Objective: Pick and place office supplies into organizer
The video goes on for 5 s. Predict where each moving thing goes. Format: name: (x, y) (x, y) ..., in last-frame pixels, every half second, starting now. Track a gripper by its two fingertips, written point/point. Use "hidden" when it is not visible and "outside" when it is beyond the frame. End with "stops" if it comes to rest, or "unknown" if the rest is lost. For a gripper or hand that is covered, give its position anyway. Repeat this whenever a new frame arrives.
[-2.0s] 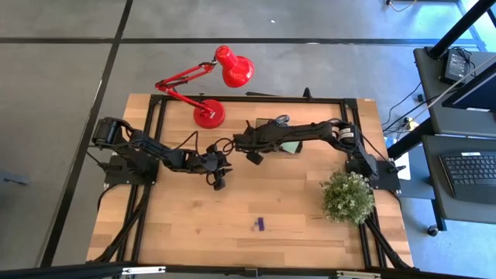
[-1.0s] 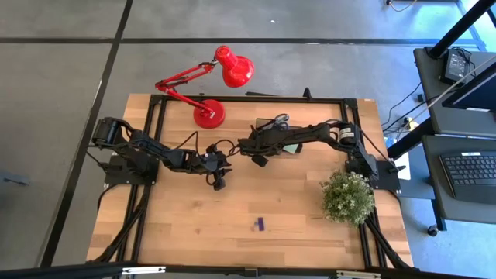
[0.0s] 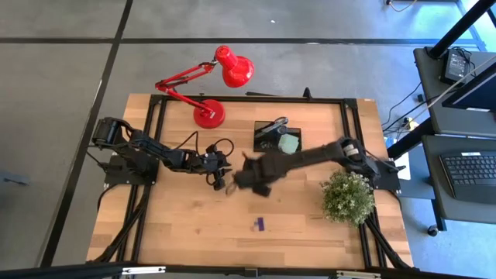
robot's right gripper: (265, 171)/(268, 163) (265, 213)/(270, 206) (252, 230)/(261, 219) (256, 232)/(266, 224) (260, 229)/(270, 221) (268, 223)/(276, 214) (265, 224)/(269, 212) (263, 226)/(266, 213) (265, 231)/(265, 217) (268, 228)/(267, 214) (266, 226)/(266, 213)

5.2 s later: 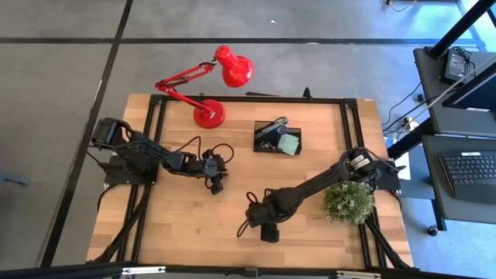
robot's right gripper: (265, 226)/(266, 213) (265, 226)/(266, 214) (268, 224)/(268, 212) (268, 218)/(268, 210) (268, 215)/(268, 212) (268, 212)/(268, 210) (271, 179)/(271, 176) (269, 148)/(269, 145) (271, 143)/(271, 141) (271, 144)/(272, 141) (273, 146)/(274, 137)

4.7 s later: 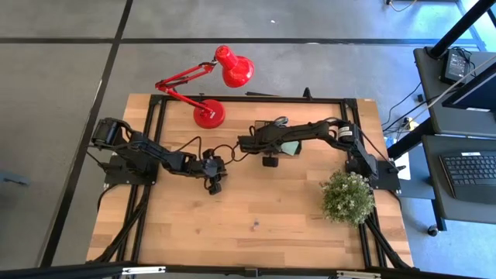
robot's right gripper: (272, 145)/(272, 140) (270, 148)/(270, 138) (254, 200)/(250, 189) (254, 227)/(246, 218) (264, 228)/(254, 224) (263, 229)/(252, 226) (263, 226)/(253, 223) (263, 225)/(256, 223) (261, 224)/(257, 223) (260, 224)/(257, 223) (262, 216)/(259, 215)

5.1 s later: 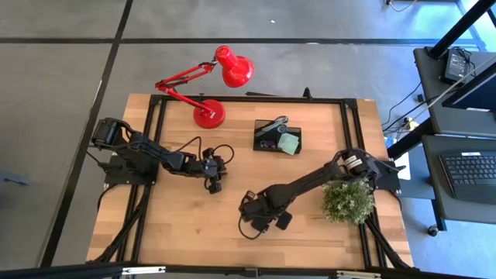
robot's right gripper: (262, 215)/(260, 214) (258, 174)/(257, 171) (266, 146)/(266, 143) (267, 141)/(266, 138) (267, 143)/(267, 137) (256, 172)/(256, 165) (249, 221)/(245, 214) (251, 231)/(246, 225) (250, 237)/(246, 230) stops

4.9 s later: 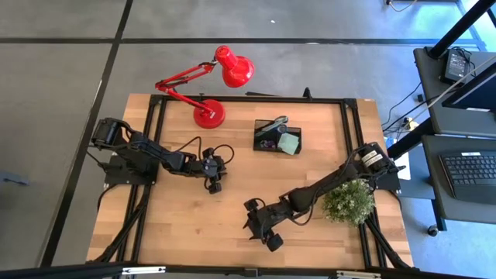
robot's left gripper: (226, 169)/(227, 173) (226, 169)/(227, 173) (226, 170)/(227, 173) (226, 170)/(227, 173) (226, 170)/(227, 173) (226, 170)/(227, 173) (226, 170)/(227, 173) (226, 170)/(227, 173) (234, 170)/(234, 174) (238, 170)/(238, 174) (238, 170)/(238, 174)
robot's right gripper: (249, 239)/(243, 229) (252, 238)/(246, 228) (253, 237)/(246, 228) (256, 235)/(249, 226) (255, 232)/(250, 226) (253, 230)/(251, 227) (252, 217)/(250, 214) (262, 164)/(262, 161) (264, 143)/(265, 140) stops

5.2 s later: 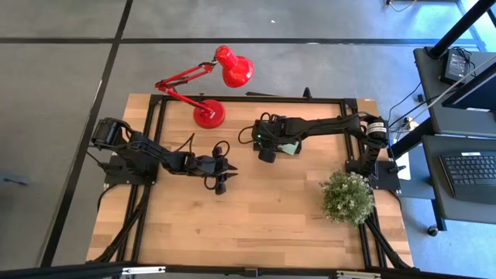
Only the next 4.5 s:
robot's left gripper: (238, 170)/(238, 174) (238, 170)/(238, 174) (238, 170)/(238, 174) (237, 170)/(238, 174) (237, 170)/(238, 174) (237, 171)/(237, 175) (239, 181)/(239, 185) (246, 176)/(245, 181) (235, 180)/(235, 188) (222, 207)/(224, 215)
robot's right gripper: (264, 141)/(265, 137) (264, 141)/(265, 137) (263, 144)/(264, 140) (263, 145)/(264, 141) (262, 145)/(263, 140) (260, 152)/(262, 144) (271, 176)/(272, 167) (287, 170)/(287, 161) (289, 159)/(290, 151) (289, 150)/(292, 142)

